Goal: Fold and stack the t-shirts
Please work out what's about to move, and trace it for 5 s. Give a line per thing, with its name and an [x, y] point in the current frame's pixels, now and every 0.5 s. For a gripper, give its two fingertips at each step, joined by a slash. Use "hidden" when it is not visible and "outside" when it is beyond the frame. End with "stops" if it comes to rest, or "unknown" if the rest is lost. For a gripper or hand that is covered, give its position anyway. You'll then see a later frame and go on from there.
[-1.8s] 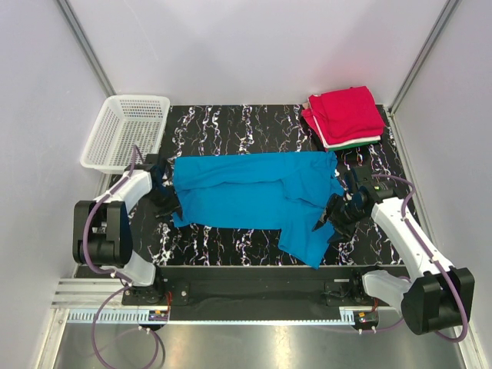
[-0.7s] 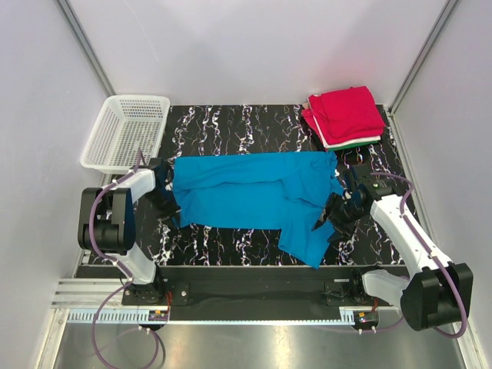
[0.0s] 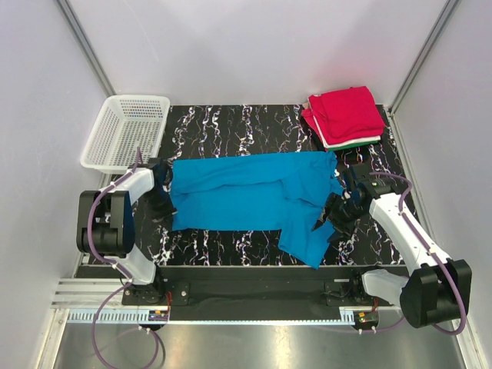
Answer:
robot's left gripper: [170, 229]/[170, 229] [166, 232]/[166, 232] [163, 233]/[170, 231] [166, 231]/[172, 229] [170, 230]/[170, 230] [170, 230]/[170, 230] [170, 230]/[170, 230] [170, 229]/[170, 229] [154, 206]/[166, 201] [180, 179]/[180, 179] [191, 163]/[191, 163]
robot's right gripper: [313, 230]/[327, 240] [313, 228]/[327, 238] [317, 228]/[331, 238] [320, 240]/[334, 251] [324, 222]/[340, 232] [327, 234]/[342, 243] [324, 245]/[339, 254] [315, 222]/[331, 228] [312, 197]/[328, 201] [309, 159]/[309, 159] [316, 165]/[316, 165]

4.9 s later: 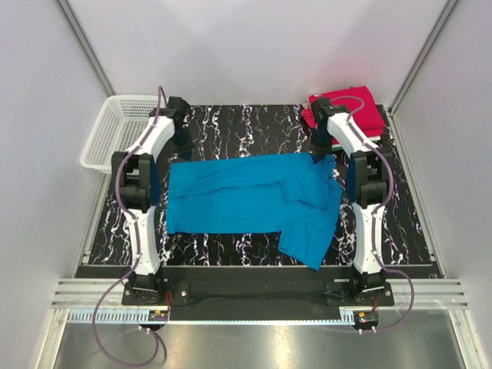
blue t-shirt: [261, 201] [261, 201] [260, 196] [260, 192] [257, 191] [249, 192] stops
robot's left gripper: [189, 159]/[189, 159] [196, 170]/[196, 170] [195, 169]/[195, 169] [195, 164]/[195, 164] [191, 163]/[191, 163] [187, 162]/[187, 162] [192, 160]/[204, 156] [172, 181]/[186, 175] [159, 219]/[172, 211] [156, 222]/[169, 212] [155, 222]/[168, 212]
robot's right gripper: [315, 162]/[315, 162] [316, 172]/[316, 172] [315, 170]/[315, 170] [310, 160]/[310, 160] [308, 163]/[308, 163] [304, 168]/[304, 168] [302, 158]/[305, 159] [304, 165]/[309, 166] [298, 234]/[307, 237] [305, 260]/[316, 264] [300, 257]/[312, 261]

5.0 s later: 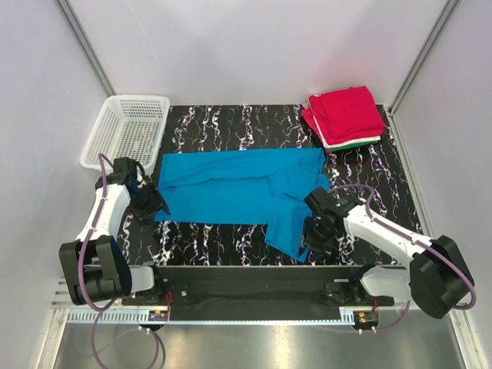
robot's left gripper: [155, 222]/[168, 212] [156, 222]/[169, 213] [157, 223]/[169, 214] [157, 223]/[169, 214] [155, 224]/[168, 215] [147, 229]/[160, 220] [150, 229]/[160, 221] [153, 226]/[162, 219] [157, 224]/[159, 222] [158, 223]/[158, 223] [153, 225]/[161, 220]
robot's right gripper: [299, 256]/[311, 260] [297, 254]/[308, 259] [299, 258]/[309, 262] [301, 259]/[306, 261] [302, 259]/[302, 259] stops

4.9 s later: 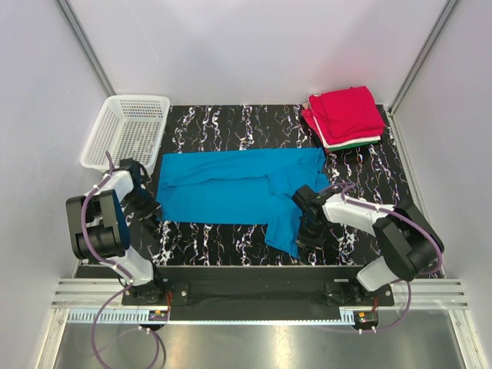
blue t-shirt: [249, 192] [249, 192] [249, 192] [248, 191] [248, 191] [248, 191] [248, 191] [248, 191] [248, 189] [246, 187] [245, 182]
robot's left gripper: [154, 225]/[160, 221] [154, 224]/[160, 220] [158, 223]/[158, 223] [154, 222]/[161, 217] [154, 223]/[161, 218] [156, 222]/[159, 220] [157, 220]/[157, 220] [156, 217]/[156, 217] [156, 213]/[156, 213] [154, 209]/[154, 209] [153, 200]/[153, 200]
robot's right gripper: [299, 256]/[299, 256] [299, 256]/[299, 256] [299, 256]/[299, 256] [297, 253]/[297, 253] [297, 253]/[297, 253] [297, 252]/[297, 252] [297, 251]/[297, 251] [298, 240]/[298, 240] [303, 233]/[303, 233] [314, 216]/[314, 216] [316, 196]/[316, 196]

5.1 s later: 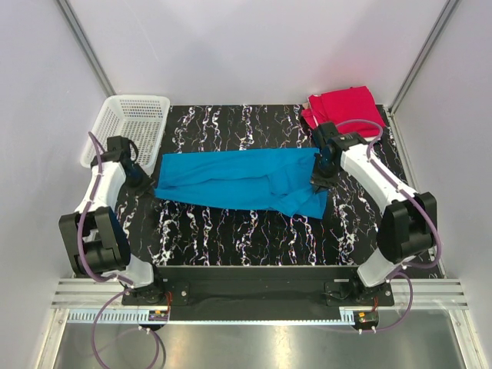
robot's left gripper: [153, 195]/[153, 195] [157, 185]/[157, 185] [161, 186]/[161, 186] [158, 182]/[158, 182] [157, 180]/[157, 180] [156, 190]/[156, 190] [155, 190]/[155, 190] [159, 182]/[159, 182] [163, 181]/[163, 181] [161, 179]/[161, 179] [160, 176]/[160, 176]
robot's right gripper: [316, 192]/[316, 192] [319, 176]/[319, 176] [322, 167]/[322, 167] [323, 162]/[323, 162] [322, 160]/[322, 160] [328, 165]/[328, 165] [329, 167]/[329, 167] [323, 157]/[323, 157] stops

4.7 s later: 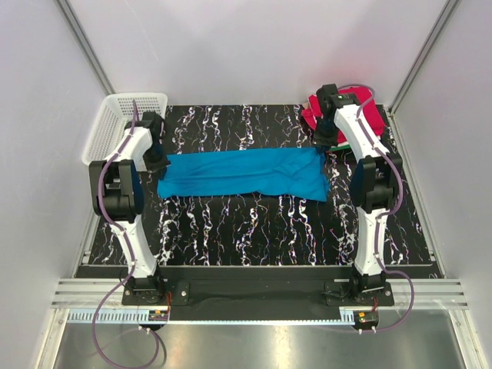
robot's left gripper: [161, 178]/[161, 178] [160, 176]/[160, 176] [161, 175]/[161, 175] [161, 175]/[161, 175] [161, 175]/[161, 175] [158, 175]/[166, 172] [148, 167]/[159, 163] [181, 178]/[190, 177] [185, 183]/[192, 182] [188, 184]/[188, 184] [187, 193]/[187, 193]
robot's right gripper: [320, 154]/[320, 154] [320, 154]/[320, 154] [320, 155]/[320, 155] [319, 156]/[319, 156] [320, 153]/[320, 153] [319, 153]/[323, 153] [326, 149]/[330, 150] [307, 171]/[310, 172] [305, 183]/[308, 184] stops

